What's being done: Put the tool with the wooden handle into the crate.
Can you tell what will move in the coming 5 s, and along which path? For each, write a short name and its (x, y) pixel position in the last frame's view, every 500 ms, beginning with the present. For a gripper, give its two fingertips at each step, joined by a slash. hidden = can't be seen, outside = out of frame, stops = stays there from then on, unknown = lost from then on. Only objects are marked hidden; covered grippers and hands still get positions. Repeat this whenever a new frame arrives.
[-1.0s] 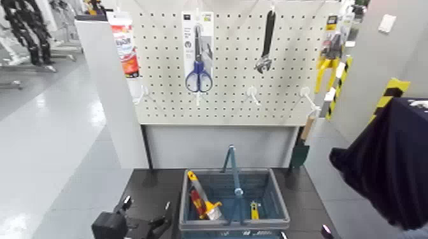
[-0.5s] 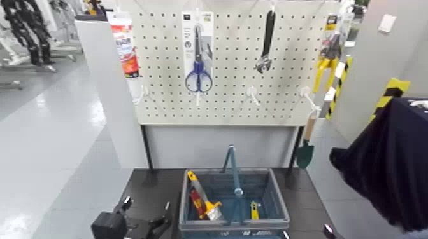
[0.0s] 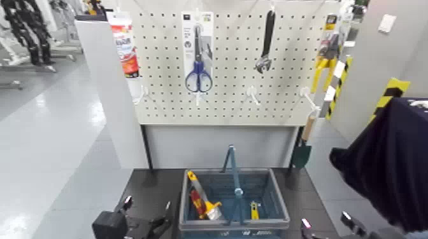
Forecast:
robot's left gripper: (132, 201)/(170, 206) (133, 200)/(171, 206) (134, 200)/(172, 205) (135, 200)/(173, 205) (136, 199)/(174, 204) (139, 198)/(177, 204) (143, 196)/(180, 202) (144, 195)/(181, 201) (143, 195)/(180, 201) stops
robot's right gripper: (303, 226)/(343, 217) (317, 203)/(353, 194) (323, 181)/(355, 170) (321, 166)/(349, 154) (314, 154)/(338, 142) (308, 145)/(330, 133) (301, 140)/(323, 128) (297, 136)/(313, 126) (296, 131)/(299, 129) (298, 131)/(299, 130) (300, 129)/(301, 128)

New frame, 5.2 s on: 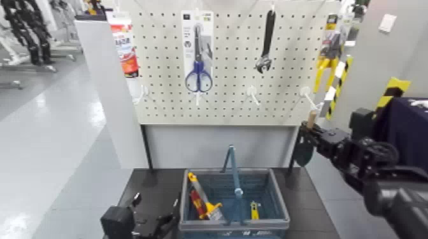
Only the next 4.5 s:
green trowel with wooden handle: (307, 139) (309, 142) (308, 147) (292, 154) (272, 163) (258, 176) (247, 188) (250, 203) (256, 202) (257, 202)
robot's right gripper: (301, 127)/(303, 126) (304, 130)/(305, 130) (304, 132)/(306, 132) (294, 136)/(295, 135) (269, 147)/(271, 147) (247, 165)/(248, 165) (241, 174)/(244, 173) (241, 173)/(258, 168) (256, 165)/(284, 156) (277, 167)/(314, 159)

